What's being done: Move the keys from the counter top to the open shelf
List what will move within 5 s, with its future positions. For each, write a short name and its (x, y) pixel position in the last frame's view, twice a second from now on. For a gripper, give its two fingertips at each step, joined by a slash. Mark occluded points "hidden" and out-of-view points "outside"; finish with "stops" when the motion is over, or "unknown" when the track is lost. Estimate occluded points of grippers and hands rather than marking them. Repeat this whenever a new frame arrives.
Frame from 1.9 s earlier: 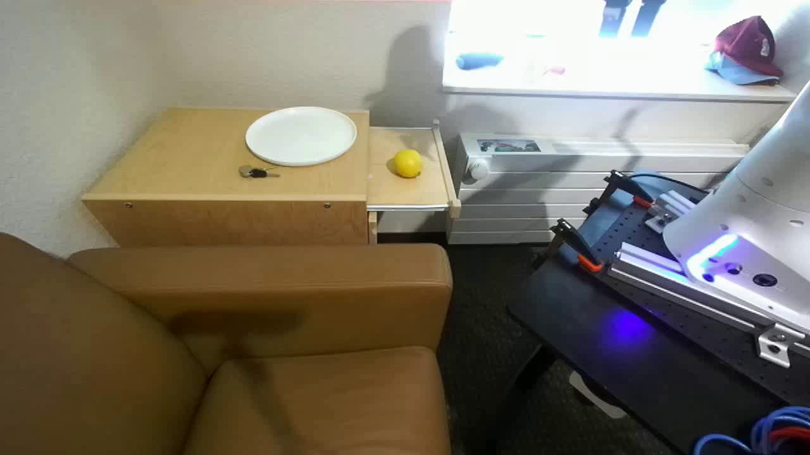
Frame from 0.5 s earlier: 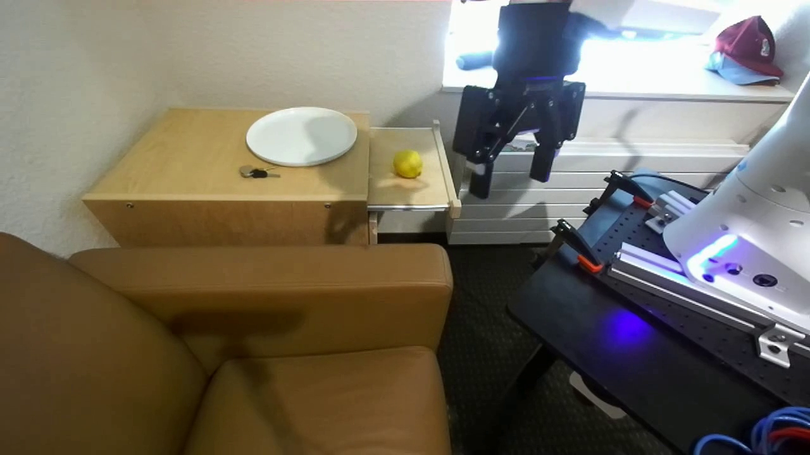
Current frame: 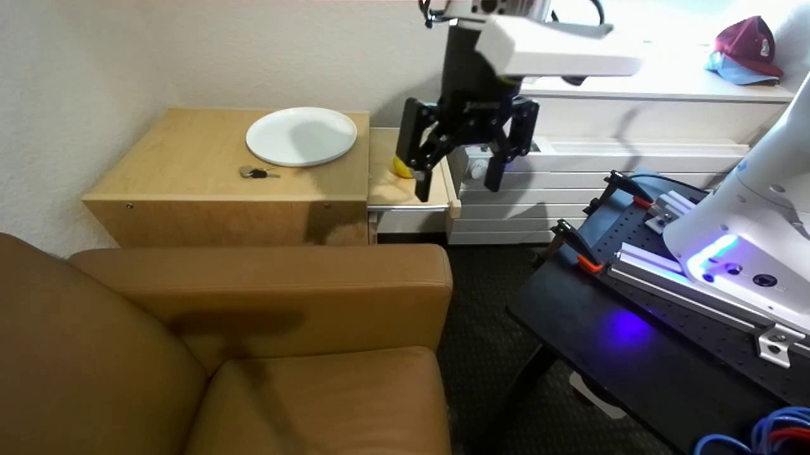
gripper: (488, 184)/(427, 194) (366, 163)/(299, 146) (348, 154)/(289, 134) (308, 164)/(271, 135) (293, 164)/(259, 135) (304, 178)/(276, 155) (269, 165)/(246, 139) (284, 181)/(267, 154) (264, 178)/(251, 148) (266, 173)/(256, 144) (272, 178)/(261, 151)

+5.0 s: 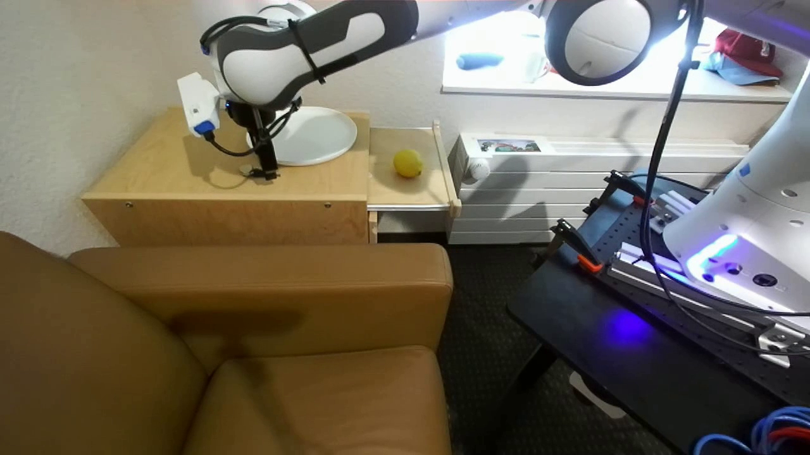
gripper: (272, 178)/(261, 151) (273, 195)/(261, 169) (261, 188)/(251, 161) (260, 176)/(253, 149) (264, 179)/(258, 153) (270, 195)/(263, 171) (266, 195)/(259, 169) (261, 189)/(258, 161) (265, 180)/(262, 151) (261, 184)/(253, 154) (267, 186)/(259, 157)

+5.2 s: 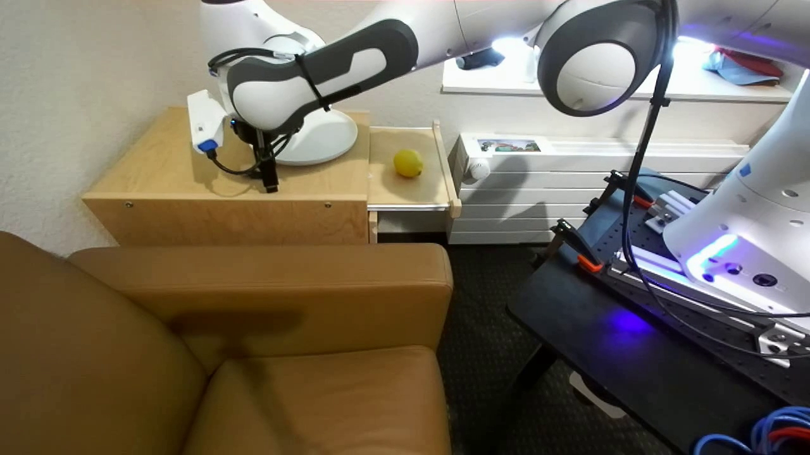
bunch of keys: (258, 172) (258, 174) (258, 174) (253, 182) (248, 190) (247, 190) (229, 168) (229, 121) (290, 72) (345, 55) (352, 64)
gripper: (273, 190)/(265, 163) (278, 192)/(269, 167) (279, 192)/(270, 168) (276, 193)/(268, 175) (265, 192)/(263, 187) (265, 190)/(264, 188) (245, 163)/(245, 161) (241, 117)/(241, 114) (306, 55)/(306, 53) (359, 47)/(359, 46) (362, 56)/(362, 55)

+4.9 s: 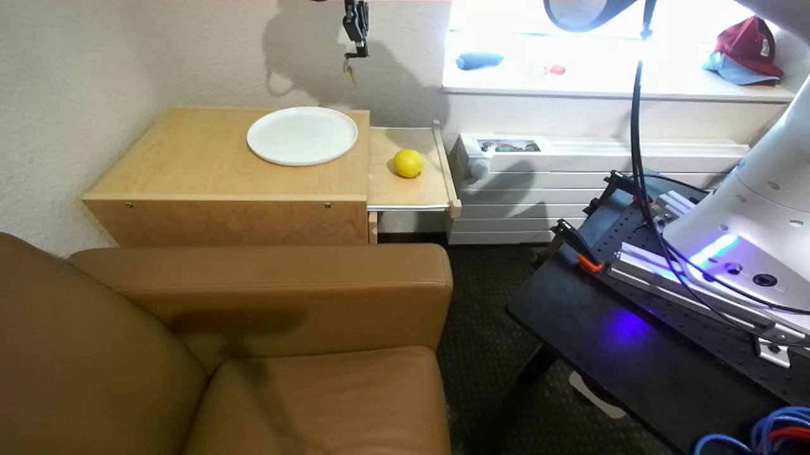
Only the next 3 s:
bunch of keys: (352, 63) (351, 66) (364, 79) (380, 94) (399, 128) (408, 140) (416, 152)
gripper: (363, 56)/(363, 55) (362, 58)/(363, 57) (375, 119)/(375, 118) (394, 82)/(394, 81) (411, 117)/(412, 117) (419, 126)/(420, 125) (429, 129)/(432, 125)

